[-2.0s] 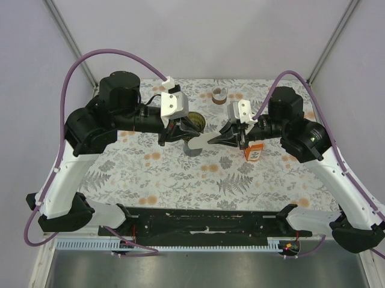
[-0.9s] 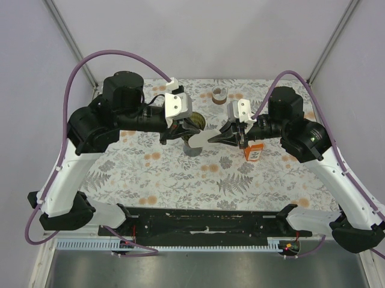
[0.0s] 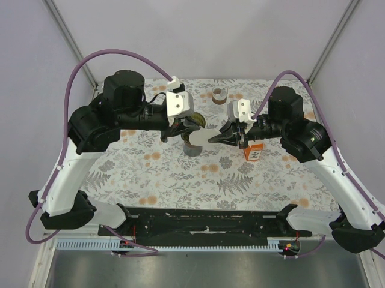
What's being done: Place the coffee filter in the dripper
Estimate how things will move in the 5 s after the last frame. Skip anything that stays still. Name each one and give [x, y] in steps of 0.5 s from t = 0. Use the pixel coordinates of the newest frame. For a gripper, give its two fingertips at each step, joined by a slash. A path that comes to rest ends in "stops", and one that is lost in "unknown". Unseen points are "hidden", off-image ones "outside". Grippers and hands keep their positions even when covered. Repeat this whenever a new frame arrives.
robot's left gripper: [200, 127]/[200, 127] [200, 129]/[201, 130] [201, 131]/[201, 135] [202, 132]/[202, 135] [203, 132]/[203, 137] [204, 134]/[204, 140] [204, 135]/[204, 136] [205, 135]/[205, 139] [205, 135]/[205, 138] [202, 130]/[203, 132] [203, 129]/[203, 129]

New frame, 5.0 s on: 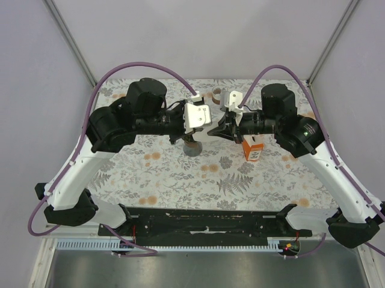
white paper coffee filter: [205, 134] [208, 128] [205, 107] [199, 97] [192, 88] [186, 79] [184, 77] [186, 70] [190, 73] stops
robot's left gripper: [203, 129]/[203, 129] [203, 123]/[203, 123] [194, 104]/[194, 104] [184, 87]/[184, 87] [187, 85]/[187, 85] [185, 86]/[185, 86] [187, 88]/[187, 88] [182, 84]/[182, 84] [182, 76]/[195, 91] [180, 71]/[187, 80] [172, 62]/[178, 67]
robot's right gripper: [208, 132]/[208, 132] [206, 130]/[209, 117] [209, 112]/[220, 91] [191, 99]/[202, 81] [185, 89]/[190, 82] [190, 83]/[194, 78] [185, 83]/[189, 79] [190, 75]/[190, 75] [187, 74]/[187, 74] stops

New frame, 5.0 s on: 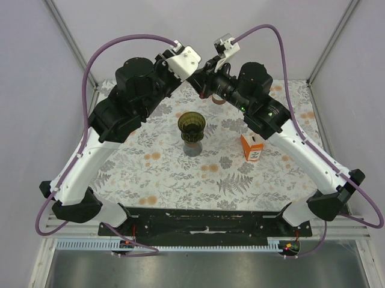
white paper coffee filter: [189, 73] [190, 75] [192, 76] [191, 78] [187, 79] [186, 83] [186, 91] [188, 101] [191, 116] [194, 125] [192, 120]
robot's left gripper: [173, 62]/[179, 68] [181, 71]/[186, 77] [182, 73]/[182, 73] [183, 75]/[183, 75] [182, 72]/[182, 72] [185, 75]/[185, 75] [184, 73]/[184, 73] [180, 85]/[180, 85] [185, 104]/[185, 104] [189, 115]/[190, 116] [185, 118]/[185, 118]
robot's right gripper: [185, 74]/[185, 74] [186, 74]/[186, 74] [187, 74]/[187, 74] [177, 73]/[183, 70] [181, 87]/[190, 78] [188, 72]/[193, 68] [189, 69]/[189, 69] [198, 88]/[198, 88] [203, 112]/[203, 112] [205, 122]/[205, 122] [201, 118]/[201, 118]

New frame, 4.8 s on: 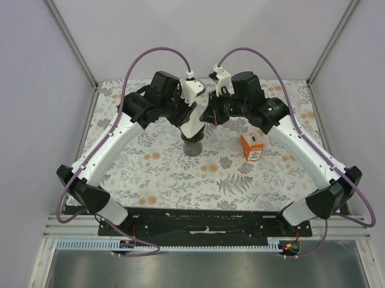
white paper coffee filter: [193, 124] [190, 110] [191, 107] [191, 103] [190, 100] [190, 102] [189, 103] [188, 108] [189, 116] [190, 120] [190, 121]
robot's left gripper: [184, 116]/[188, 119] [187, 110]/[187, 110] [191, 105]/[191, 105] [186, 102]/[186, 102] [184, 103]/[184, 103] [181, 101]/[181, 101] [172, 99]/[178, 101] [175, 108]/[175, 108] [177, 113]/[177, 113] [183, 118]/[183, 118] [180, 116]/[186, 118]
robot's right gripper: [201, 118]/[201, 118] [190, 109]/[196, 106] [193, 94]/[202, 92] [200, 90]/[200, 90] [195, 90]/[206, 86] [201, 89]/[201, 89] [199, 94]/[199, 94] [197, 110]/[197, 110] [196, 111]/[202, 108] [192, 110]/[192, 110] [195, 122]/[195, 122]

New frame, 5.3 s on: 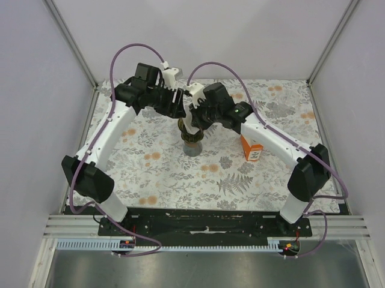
robot's left gripper: [174, 111]/[185, 116] [162, 108]/[172, 110] [166, 119]/[175, 118] [169, 120]/[175, 119] [171, 119]/[177, 119] [169, 119]/[176, 118] [170, 118]/[177, 117] [175, 119]/[182, 119] stops
robot's right gripper: [192, 124]/[192, 124] [188, 127]/[188, 127] [192, 130]/[192, 130] [193, 131]/[193, 131] [195, 131]/[195, 130] [185, 126]/[185, 126] [189, 124]/[189, 124] [191, 130]/[191, 130] [192, 126]/[192, 126] [189, 125]/[192, 116] [199, 111]/[206, 100]

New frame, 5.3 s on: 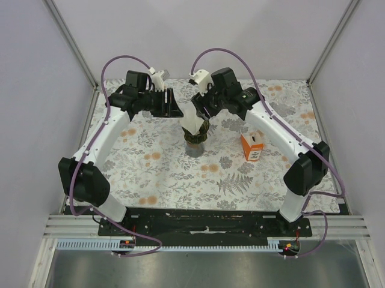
robot's left gripper: [175, 115]/[183, 116] [179, 117]/[187, 119] [179, 121]/[185, 123] [182, 121]/[185, 122] [182, 121]/[185, 123] [182, 120]/[185, 122] [181, 120]/[185, 122] [179, 116]/[187, 120] [177, 115]/[186, 119] [177, 111]/[186, 116] [174, 106]/[184, 111]
robot's right gripper: [198, 114]/[207, 105] [200, 124]/[209, 116] [199, 125]/[207, 117] [198, 125]/[205, 118] [196, 117]/[201, 109] [194, 117]/[195, 117] [195, 120]/[196, 117] [194, 123]/[198, 115] [195, 121]/[200, 111] [195, 118]/[202, 107] [199, 110]/[207, 99]

